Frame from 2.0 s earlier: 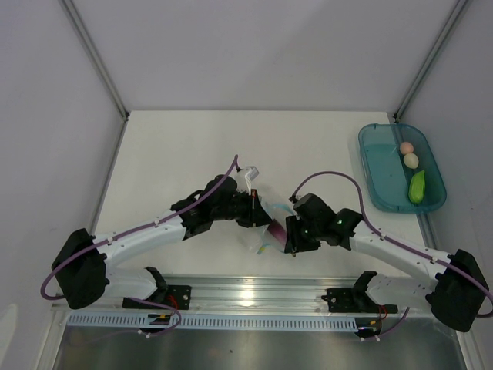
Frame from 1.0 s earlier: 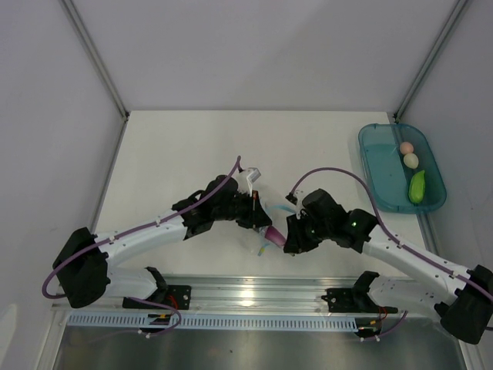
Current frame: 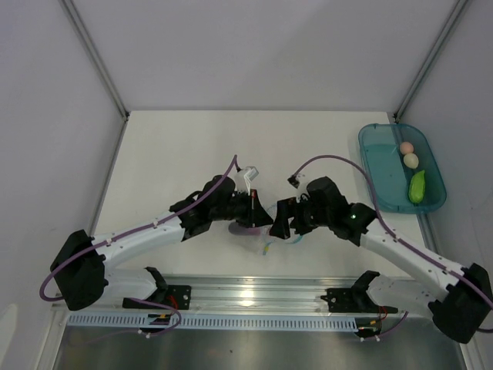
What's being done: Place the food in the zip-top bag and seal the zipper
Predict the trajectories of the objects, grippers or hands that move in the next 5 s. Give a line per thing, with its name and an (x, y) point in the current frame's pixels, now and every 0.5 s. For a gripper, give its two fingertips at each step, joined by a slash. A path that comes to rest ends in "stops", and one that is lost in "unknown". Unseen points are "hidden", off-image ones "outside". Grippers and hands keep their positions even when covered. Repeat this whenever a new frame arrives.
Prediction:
clear zip-top bag with blue zipper: (266, 223) (267, 221) (268, 221) (272, 221) (276, 221) (278, 222) (279, 222) (279, 222) (277, 222) (267, 216) (266, 218)
purple eggplant: (248, 229) (248, 225) (249, 226) (252, 226) (255, 224) (257, 224) (258, 224) (259, 225) (258, 225) (255, 221) (254, 223)
green ridged gourd: (417, 187) (417, 187) hidden hidden hidden hidden hidden hidden (341, 140) (301, 215) (291, 229)
robot's left gripper: (273, 221)/(273, 221) (268, 219)/(268, 219) (269, 223)/(269, 223) (278, 221)/(278, 221) (285, 221)/(285, 221) (289, 224)/(289, 224) (290, 222)/(290, 222) (288, 223)/(288, 223) (282, 224)/(282, 224) (271, 214)/(271, 214) (267, 217)/(267, 217)
robot's right gripper: (270, 233)/(289, 226) (313, 192)/(340, 200) (380, 163)/(398, 185) (398, 179)/(416, 196) (402, 181)/(421, 194) (406, 183)/(426, 194) (412, 184)/(423, 190) (402, 172)/(414, 178) (351, 143)/(365, 147) (290, 231)/(300, 227) (290, 244)/(301, 240)

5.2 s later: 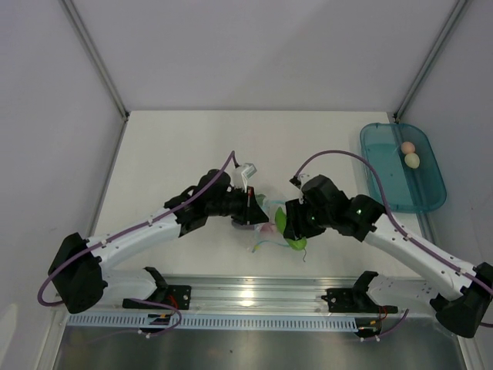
clear zip-top bag with blue zipper: (267, 219) (268, 224) (268, 226) stops
purple eggplant: (253, 224) (254, 231) (252, 239) (254, 242) (255, 241) stops
green ridged gourd: (290, 229) (282, 221) (278, 220) (273, 218) (269, 216) (268, 217) (263, 218) (255, 217) stops
robot's left gripper: (268, 219)/(268, 219) (271, 220)/(271, 220) (274, 222)/(274, 222) (274, 220)/(274, 220) (273, 217)/(273, 217) (273, 222)/(273, 222) (278, 225)/(278, 225) (286, 224)/(286, 224) (290, 225)/(290, 225) stops
robot's right gripper: (285, 235)/(298, 231) (275, 226)/(286, 221) (272, 224)/(285, 216) (277, 223)/(302, 213) (307, 175)/(338, 176) (378, 133)/(402, 152) (410, 150)/(424, 170) (407, 147)/(420, 163) (401, 144)/(418, 156) (403, 149)/(422, 158) (404, 157)/(423, 166)

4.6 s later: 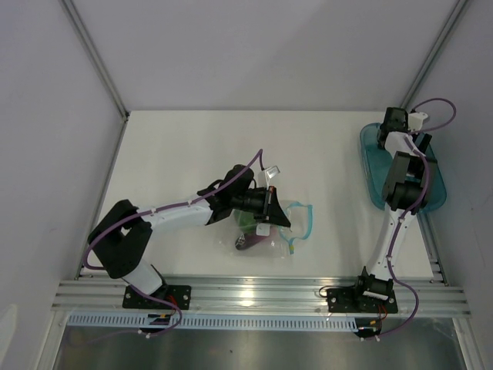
green ridged gourd: (253, 218) (253, 218) (253, 218) (253, 218) (253, 218) (257, 218) (267, 220) (270, 220) stops
robot's right gripper: (404, 152)/(423, 161) (404, 159)/(423, 167) (406, 158)/(424, 165) (408, 159)/(421, 165) (408, 160)/(419, 165) (400, 154)/(412, 161) (346, 155)/(362, 161) (298, 210)/(313, 208) (287, 234)/(300, 232) (279, 227)/(301, 224) (300, 204)/(324, 204)

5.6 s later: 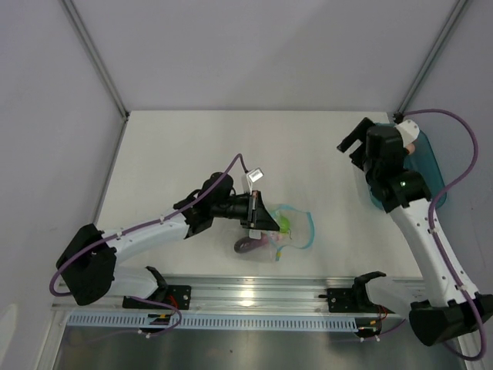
green ridged gourd: (273, 223) (271, 224) (262, 223) (255, 221) (254, 219) (254, 216) (254, 216) (254, 216) (255, 217) (262, 220) (269, 224)
robot's left gripper: (279, 228)/(279, 228) (279, 230)/(279, 230) (283, 231)/(283, 231) (285, 229)/(285, 229) (289, 227)/(289, 227) (291, 226)/(291, 226) (292, 225)/(292, 225) (292, 227)/(292, 227) (292, 227)/(292, 227) (291, 229)/(291, 229) (288, 228)/(288, 228)
robot's right gripper: (346, 140)/(370, 158) (384, 133)/(399, 155) (384, 143)/(399, 160) (391, 143)/(410, 154) (397, 147)/(416, 154) (403, 143)/(423, 149) (401, 146)/(420, 151) (404, 145)/(416, 149) (403, 146)/(414, 150) (392, 132)/(405, 137) (341, 171)/(355, 176)

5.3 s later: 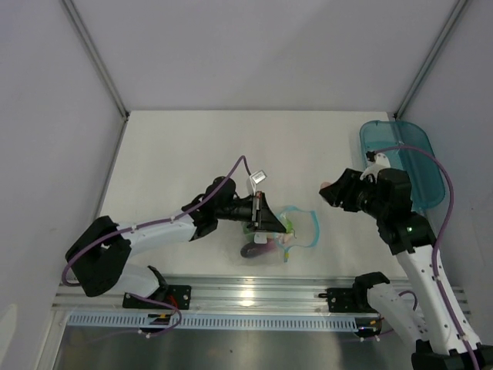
clear zip-top bag with blue zipper: (277, 233) (281, 236) (284, 241) (285, 237) (282, 229) (276, 221) (272, 218) (272, 218) (275, 220) (277, 228) (278, 239)
purple eggplant: (260, 247) (264, 253) (272, 259) (277, 258) (277, 252) (274, 245) (270, 241) (271, 240) (281, 244) (290, 250) (294, 258)
green ridged gourd: (273, 226) (276, 228) (278, 232) (279, 231) (275, 226) (268, 220) (263, 218) (264, 217) (267, 217) (268, 224) (270, 235)
white egg: hidden hidden (286, 244) (282, 242) (275, 236) (269, 230) (264, 226) (264, 226) (269, 236) (273, 254) (278, 263)
brown egg: (327, 189) (306, 220) (300, 235) (298, 233) (292, 224) (283, 217) (279, 214) (279, 214) (276, 219) (266, 230) (264, 238)
robot's left gripper: (286, 230)/(286, 230) (285, 228)/(285, 228) (287, 232)/(287, 232) (291, 228)/(291, 228) (276, 206)/(276, 206) (271, 204)/(271, 204) (274, 204)/(274, 204) (275, 204)/(275, 204) (265, 207)/(277, 202) (226, 195)/(245, 193) (270, 198)/(277, 227)
robot's right gripper: (321, 191)/(334, 193) (299, 229)/(309, 227) (293, 230)/(304, 229) (291, 228)/(313, 225) (300, 209)/(321, 201) (291, 230)/(302, 223) (281, 235)/(294, 228) (281, 226)/(286, 223) (290, 222)/(290, 222) (299, 237)/(299, 237) (297, 243)/(297, 243)

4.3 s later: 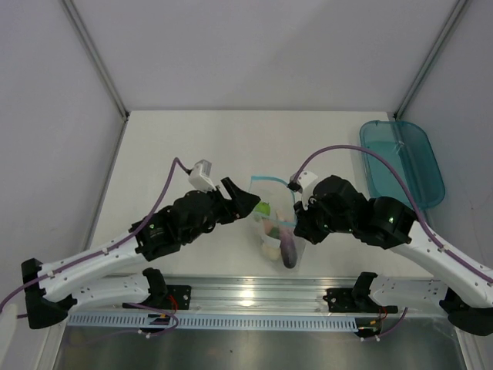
clear zip-top bag with blue zipper: (277, 224) (277, 237) (280, 243) (283, 251) (281, 257) (278, 259) (274, 257) (270, 255) (267, 257) stops
purple eggplant: (288, 247) (293, 254) (295, 263) (298, 272) (299, 272) (297, 263) (295, 258) (288, 258) stops
green ridged gourd: (267, 218) (270, 233) (271, 237) (276, 247) (277, 255) (271, 255) (264, 257) (253, 262) (249, 263) (248, 265) (251, 268)
white egg: (271, 250) (277, 260) (278, 267) (282, 278) (284, 281) (285, 276) (286, 274) (285, 275) (283, 274) (285, 272) (287, 274)
brown egg: (267, 226) (264, 238) hidden hidden (265, 269) (261, 270) (262, 271) (258, 276) (255, 275) (258, 276) (260, 279)
robot's left gripper: (241, 203)/(258, 197) (238, 185)/(252, 203) (289, 217)/(287, 250) (304, 228)/(298, 259) (301, 237)/(296, 257) (288, 245)/(288, 249) (278, 247)/(278, 247) (267, 242)/(267, 242) (265, 244)/(265, 244) (263, 232)/(268, 257) (277, 240)/(277, 241)
robot's right gripper: (296, 231)/(296, 231) (298, 241)/(298, 241) (296, 247)/(296, 247) (296, 251)/(296, 251) (299, 251)/(299, 251) (299, 247)/(299, 247) (297, 244)/(299, 239) (297, 249)/(309, 227) (285, 240)/(291, 229) (282, 235)/(282, 235) (280, 242)/(280, 241)

